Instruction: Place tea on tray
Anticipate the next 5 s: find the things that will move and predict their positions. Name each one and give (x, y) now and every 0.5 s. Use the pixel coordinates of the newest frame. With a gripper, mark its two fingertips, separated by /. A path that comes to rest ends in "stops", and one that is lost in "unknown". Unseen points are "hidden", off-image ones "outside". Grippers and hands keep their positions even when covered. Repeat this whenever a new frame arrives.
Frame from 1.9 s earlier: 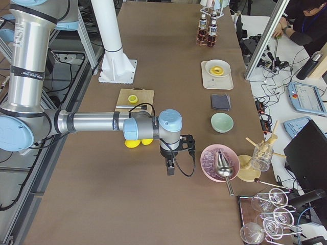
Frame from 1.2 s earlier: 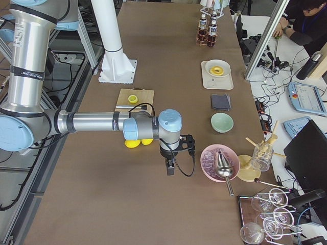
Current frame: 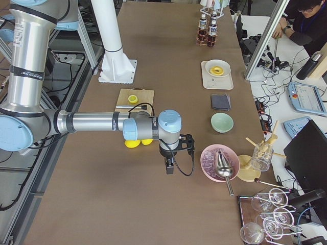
robot's left gripper: outside outside outside (200, 3)/(198, 7) (203, 9)/(202, 14) (205, 12)/(203, 17) (206, 13)/(205, 18) (206, 14)/(205, 18) stops
robot's right gripper: (167, 155)/(169, 172) (171, 150)/(174, 167) (174, 148)/(179, 164) stops

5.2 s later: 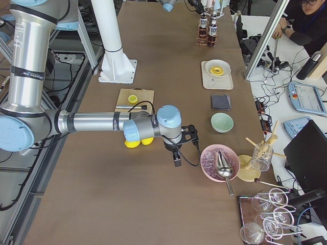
dark tea bottle with white cap: (203, 27) (202, 18) (202, 10) (195, 23) (188, 40) (183, 50) (180, 55) (177, 59) stops
robot's left gripper: (206, 15)/(205, 17) (207, 9)/(206, 10) outside (201, 4)/(200, 5) (195, 24)/(194, 25) (185, 44)/(183, 46) (181, 49)/(179, 52) (180, 50)/(177, 52) (180, 50)/(178, 52) (182, 47)/(178, 52) (189, 37)/(184, 43)
robot's right gripper: (173, 147)/(177, 164) (173, 147)/(177, 164) (173, 146)/(177, 163) (173, 145)/(177, 161) (173, 144)/(178, 160) (174, 143)/(178, 160) (174, 143)/(178, 159) (174, 143)/(178, 159) (174, 143)/(178, 160) (174, 144)/(178, 160) (177, 141)/(182, 157)

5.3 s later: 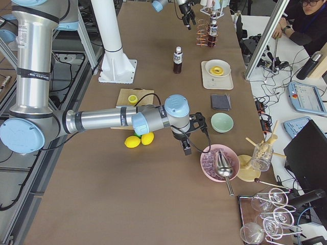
robot's left gripper: (195, 25)/(190, 30) (188, 17)/(185, 22) outside/(186, 5) outside/(180, 2) stops
robot's right gripper: (181, 136)/(187, 152) (184, 129)/(191, 144) (185, 126)/(192, 140) (187, 119)/(194, 133) (193, 83)/(199, 96) (190, 56)/(193, 67) (182, 42)/(182, 51) (178, 43)/(177, 50) (178, 45)/(177, 52) (179, 46)/(179, 52) (179, 48)/(179, 52)

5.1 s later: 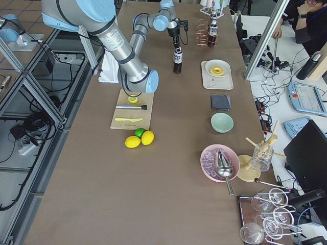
dark tea bottle with white cap: (178, 61) (188, 63) (198, 66) (207, 68) (212, 70) (217, 72) stops
robot's right gripper: (179, 48)/(179, 52) (181, 47)/(181, 50) (194, 49)/(194, 52) (216, 59)/(216, 62) (223, 61)/(223, 64) (222, 60)/(222, 63) (223, 61)/(223, 64) (222, 61)/(222, 64) (222, 54)/(223, 62) (219, 57)/(221, 66) (202, 86)/(206, 97)

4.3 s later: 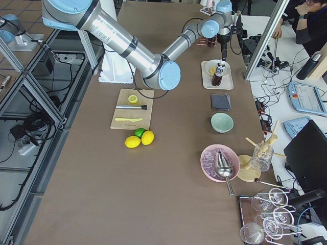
robot's right gripper: (223, 52)/(223, 61) (211, 71)/(214, 81) (190, 111)/(196, 124) (167, 152)/(172, 169) (157, 163)/(160, 181) (158, 161)/(160, 179) (159, 158)/(162, 176) stops

